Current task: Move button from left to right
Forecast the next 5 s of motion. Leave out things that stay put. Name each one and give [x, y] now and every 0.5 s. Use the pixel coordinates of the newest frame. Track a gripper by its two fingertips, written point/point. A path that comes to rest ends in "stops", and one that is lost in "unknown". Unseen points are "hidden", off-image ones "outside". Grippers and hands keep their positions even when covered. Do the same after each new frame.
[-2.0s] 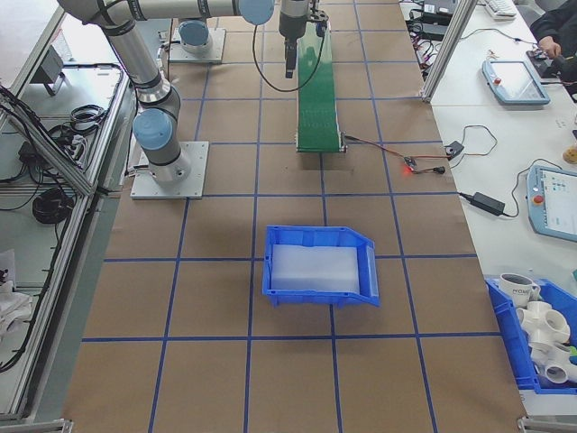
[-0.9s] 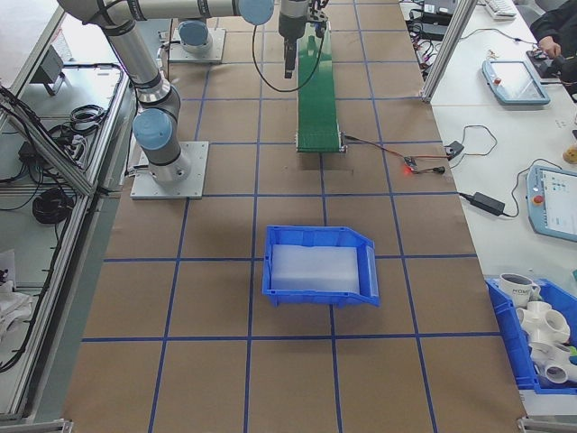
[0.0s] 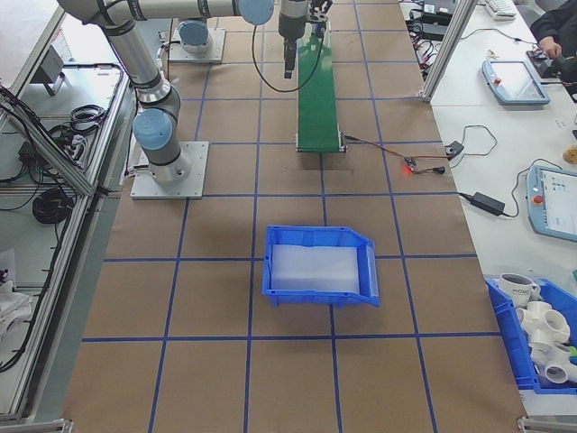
green push button: [314, 31] [314, 34] [314, 38] [314, 49] hidden hidden hidden hidden hidden hidden [318, 118]
left gripper: [288, 78]/[288, 70] [288, 78]/[288, 70] [288, 79]/[289, 70] [293, 81]/[294, 73] [302, 94]/[303, 86] [312, 116]/[315, 107] [314, 117]/[316, 108] [314, 114]/[316, 105] [314, 112]/[317, 103] [316, 116]/[318, 108] [318, 124]/[319, 117]

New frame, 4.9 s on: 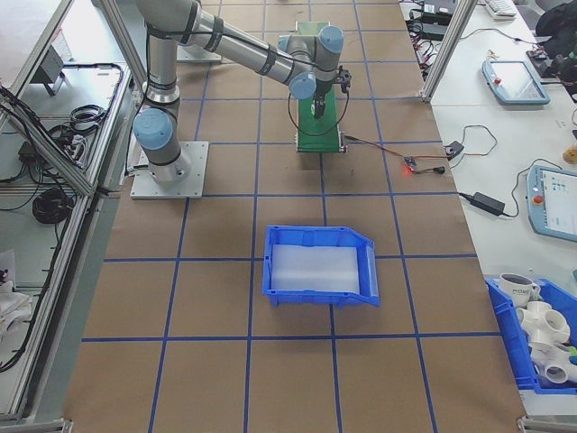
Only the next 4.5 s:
green push button: [317, 112] [321, 143] [325, 175] [329, 207] [325, 238] [322, 270] stops
left gripper: [317, 118]/[319, 111] [323, 150]/[321, 143] [329, 181]/[322, 175] [334, 213]/[323, 207] [331, 243]/[319, 239] [328, 272]/[314, 270] [327, 219]/[309, 212] [326, 152]/[304, 139] [320, 111]/[304, 98] [311, 85]/[308, 76]

